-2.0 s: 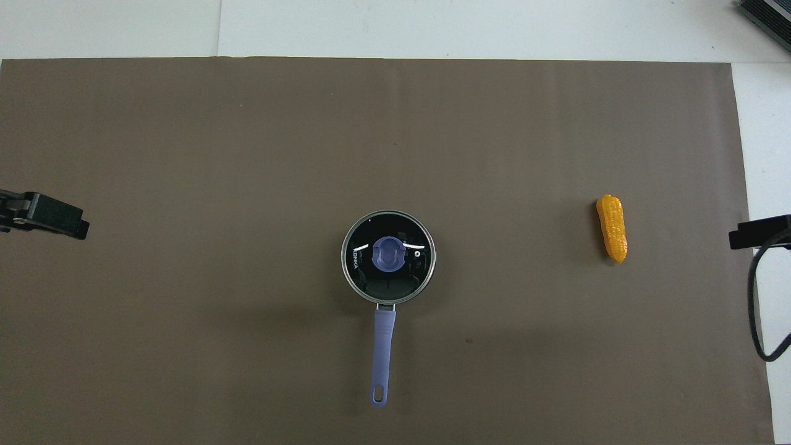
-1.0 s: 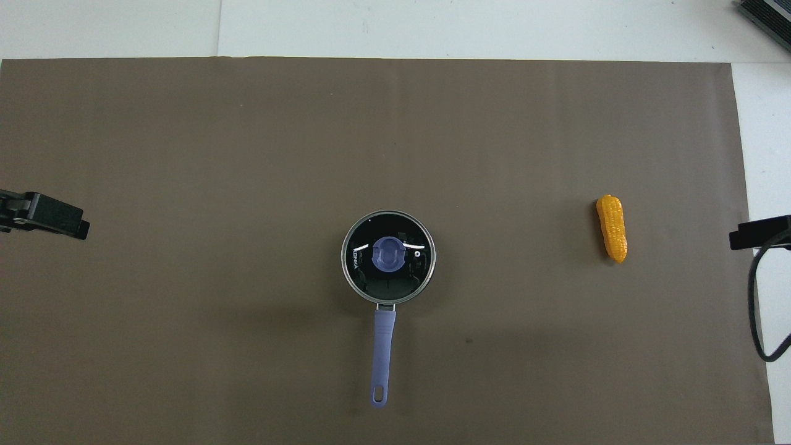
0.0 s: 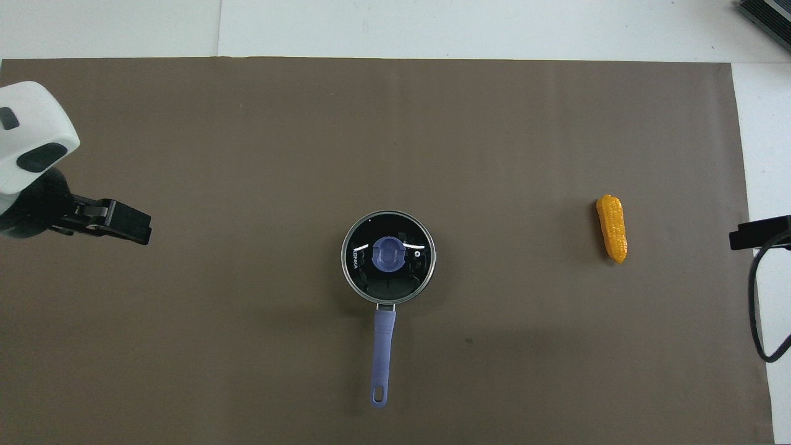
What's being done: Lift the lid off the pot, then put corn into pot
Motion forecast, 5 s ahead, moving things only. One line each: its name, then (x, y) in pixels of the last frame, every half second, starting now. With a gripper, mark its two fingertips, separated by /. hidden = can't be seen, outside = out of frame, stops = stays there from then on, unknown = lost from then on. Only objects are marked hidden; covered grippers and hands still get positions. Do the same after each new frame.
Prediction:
robot's left gripper: (140, 235)/(69, 226) (226, 234)/(159, 231) (284, 239)/(220, 237) (349, 245)/(291, 244) (399, 248)/(347, 250) (410, 249)/(360, 251) (408, 253)/(360, 255) (409, 251)/(361, 252) (407, 251)/(367, 252) (403, 253)/(371, 253) (394, 242)/(360, 243)
robot's right gripper: outside/(736, 242) outside/(735, 244) (763, 231)/(700, 233) (665, 201)/(617, 204) (637, 214)/(594, 217) (632, 215)/(590, 220) (624, 218)/(594, 222) (614, 219)/(597, 222) (614, 219)/(596, 222) (613, 218)/(596, 220) (635, 200)/(616, 203)

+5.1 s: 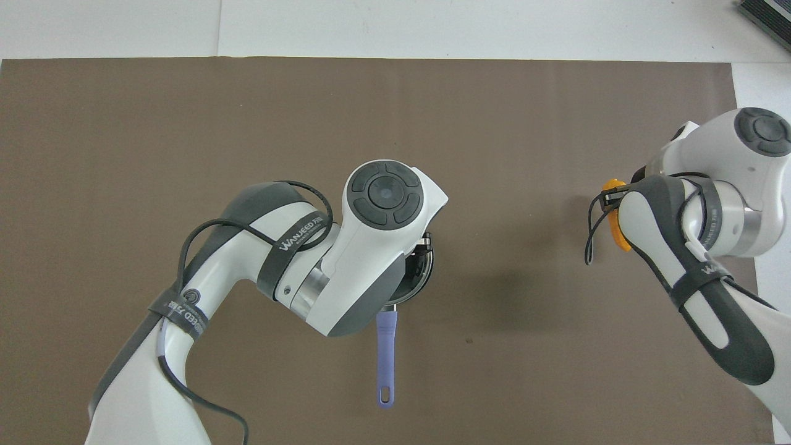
glass lid with blue knob: (383, 252) (322, 224) (259, 206) (188, 214) (136, 233) (116, 244) (118, 247) (129, 249) (109, 252) stops
yellow corn cob: (620, 216) (622, 213) (535, 225) (436, 253) (394, 257) (389, 260) stops
robot's left gripper: (389, 239)/(355, 240) (334, 214)/(298, 214) (271, 197)/(234, 194) (202, 207)/(164, 203) (141, 227)/(103, 222) (115, 241)/(79, 235) (122, 239)/(89, 236) (135, 243)/(106, 242) (109, 246)/(80, 245) (109, 242)/(64, 240) (111, 210)/(61, 210)
robot's right gripper: (639, 200)/(620, 203) (627, 199)/(606, 204) (537, 217)/(514, 220) (437, 246)/(415, 247) (399, 240)/(379, 240) (397, 251)/(378, 252) (399, 253)/(377, 253) (402, 255)/(371, 255) (465, 222)/(414, 221) (603, 207)/(544, 202) (729, 218)/(660, 208)

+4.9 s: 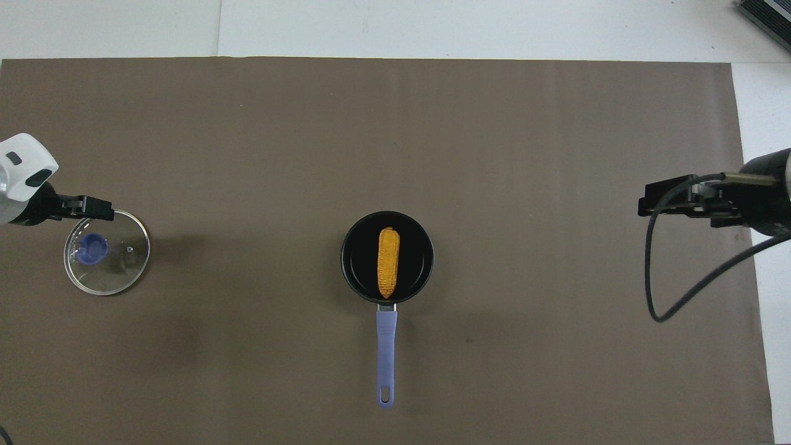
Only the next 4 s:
robot's left gripper: (106, 214)/(57, 214) (138, 203)/(84, 204) (123, 208)/(62, 207) (92, 219)/(24, 218) (82, 228)/(12, 226) (70, 230)/outside stops
robot's right gripper: (712, 219)/(645, 209) (785, 220)/(712, 218) (779, 224)/(706, 222) (779, 231)/(707, 229) (780, 232)/(708, 232) stops

